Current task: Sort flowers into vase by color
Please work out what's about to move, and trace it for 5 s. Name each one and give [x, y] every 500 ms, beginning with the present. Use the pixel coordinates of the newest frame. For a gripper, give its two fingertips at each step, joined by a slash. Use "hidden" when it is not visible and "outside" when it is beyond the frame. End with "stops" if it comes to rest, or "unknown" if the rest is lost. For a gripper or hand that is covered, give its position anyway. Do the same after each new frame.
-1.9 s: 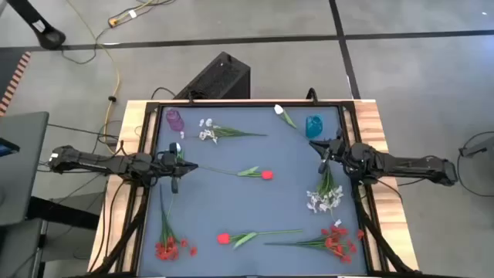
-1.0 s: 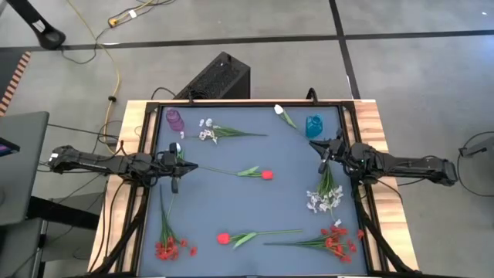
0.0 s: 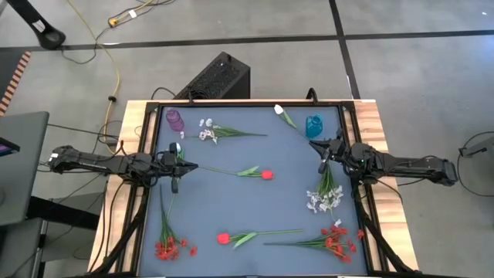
red tulip: [244, 173] [244, 173] [244, 173] [244, 173] [244, 173] [244, 173] [244, 173] [245, 170] [249, 153] stops
robot's left gripper: [198, 167]/[198, 167] [198, 167]/[198, 167] [198, 164]/[198, 164] [203, 165]/[203, 165] [226, 172]/[226, 175] [236, 170]/[235, 179] [235, 173]/[235, 181] [237, 175]/[237, 175] [242, 162]/[242, 162] [237, 158]/[237, 158] [237, 162]/[237, 162]
robot's right gripper: [309, 143]/[311, 142] [309, 143]/[311, 142] [309, 143]/[311, 142] [310, 138]/[311, 137] [300, 161]/[300, 159] [290, 186]/[289, 184] [286, 193]/[286, 190] [286, 192]/[286, 190] [282, 193]/[282, 191] [250, 177]/[250, 173] [230, 175]/[230, 163]

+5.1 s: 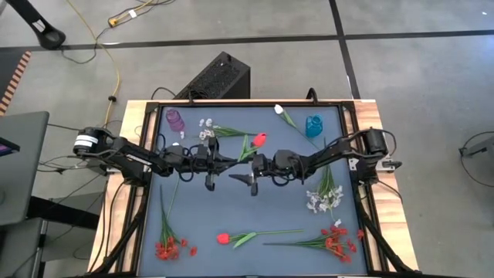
red tulip: [246, 153] [246, 153] [242, 159] [239, 160] [237, 161] [235, 159] [201, 119] [181, 98] [163, 82] [162, 79] [166, 81]
robot's left gripper: [237, 162]/[237, 162] [237, 161]/[237, 161] [238, 166]/[238, 168] [238, 169]/[238, 174] [239, 173]/[238, 175] [237, 170]/[237, 170] [208, 125]/[208, 125] [176, 93]/[176, 93] [170, 87]/[170, 87] [169, 87]/[169, 87] [172, 91]/[172, 91]
robot's right gripper: [229, 175]/[229, 162] [228, 167]/[228, 166] [232, 176]/[232, 176] [231, 177]/[231, 177] [231, 178]/[231, 178] [231, 179]/[232, 172] [236, 176]/[236, 166] stops

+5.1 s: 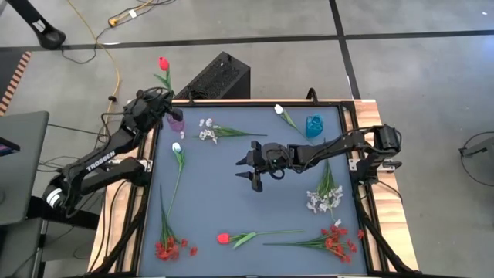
red tulip: [168, 82] [173, 89] [177, 94] stops
robot's left gripper: [173, 92]/[173, 92] [173, 95]/[174, 95] [171, 105]/[176, 109] [189, 135]/[190, 140] [200, 166]/[199, 172] [204, 194]/[200, 202] stops
robot's right gripper: [236, 175]/[236, 165] [239, 183]/[239, 173] [243, 186]/[243, 176] [258, 200]/[256, 190] [269, 233]/[266, 221] [271, 241]/[267, 229] [285, 244]/[284, 232] [281, 239]/[279, 228] [297, 251]/[297, 240] [306, 249]/[307, 237] [307, 251]/[308, 245]

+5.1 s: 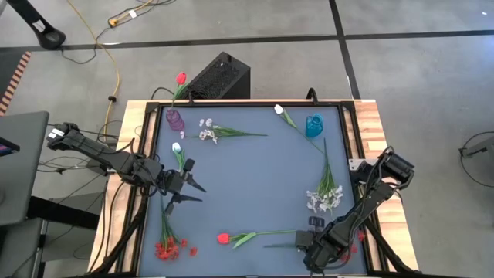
bunch of small red flowers: [324, 245] [303, 233] [270, 178] [255, 166] [255, 165] [254, 168] [253, 166] [251, 165] [250, 166] [250, 167] [234, 153]
robot's left gripper: [206, 192]/[203, 200] [209, 184]/[207, 191] [220, 180]/[220, 185] [230, 188]/[230, 192] [234, 192]/[234, 196] [234, 194]/[234, 196] [234, 193]/[234, 193] [235, 191]/[235, 193] [236, 189]/[234, 195] [234, 193]/[234, 194] [234, 183]/[234, 183]
robot's right gripper: [307, 249]/[307, 246] [282, 235]/[281, 234] [253, 189]/[253, 188] [243, 178]/[243, 178] [242, 179]/[241, 179] [241, 181]/[241, 180] [241, 181]/[240, 179] [240, 180]/[240, 179] [238, 179]/[237, 178] [237, 177]/[236, 176] [239, 182]/[234, 177]

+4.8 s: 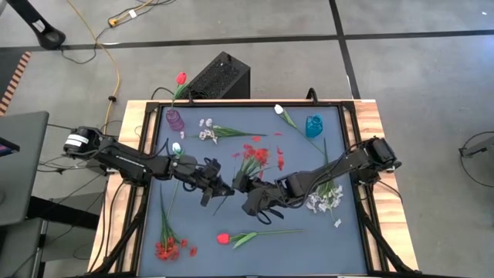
bunch of small red flowers: [249, 168] [212, 131] [175, 95] [137, 59] [136, 69] [137, 70] [137, 70] [138, 70] [143, 71] [145, 71] [147, 72]
robot's left gripper: [235, 192]/[234, 192] [223, 149]/[223, 149] [179, 100]/[179, 100] [155, 82]/[155, 82] [153, 90]/[153, 90] [154, 90]/[154, 90] [153, 90]/[153, 90] [157, 91]/[157, 91] stops
robot's right gripper: [238, 182]/[234, 180] [248, 181]/[244, 170] [263, 180]/[261, 170] [264, 197]/[262, 187] [264, 203]/[261, 193] [261, 202]/[259, 192] stops

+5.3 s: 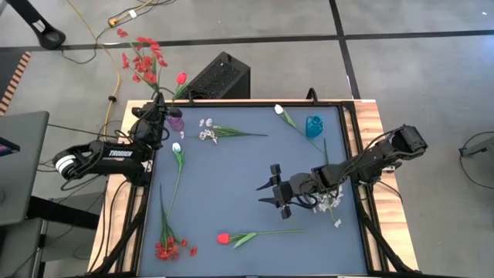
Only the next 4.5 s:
bunch of small red flowers: [149, 72] [151, 74] [159, 80] [166, 85] [171, 89] stops
robot's left gripper: [161, 93]/[161, 93] [162, 94]/[165, 94] [166, 99]/[172, 100] [170, 103]/[176, 104] [167, 108]/[173, 110] [166, 108]/[172, 111] [166, 111]/[171, 113] [169, 124]/[173, 128] [191, 160]/[192, 165] [212, 186]/[210, 193]
robot's right gripper: [259, 200]/[257, 190] [260, 201]/[257, 190] [260, 201]/[257, 190] [260, 201]/[257, 191] [260, 203]/[258, 193] [261, 203]/[258, 193] [261, 204]/[259, 194] [261, 204]/[258, 194] [261, 207]/[259, 196] [271, 229]/[268, 219]

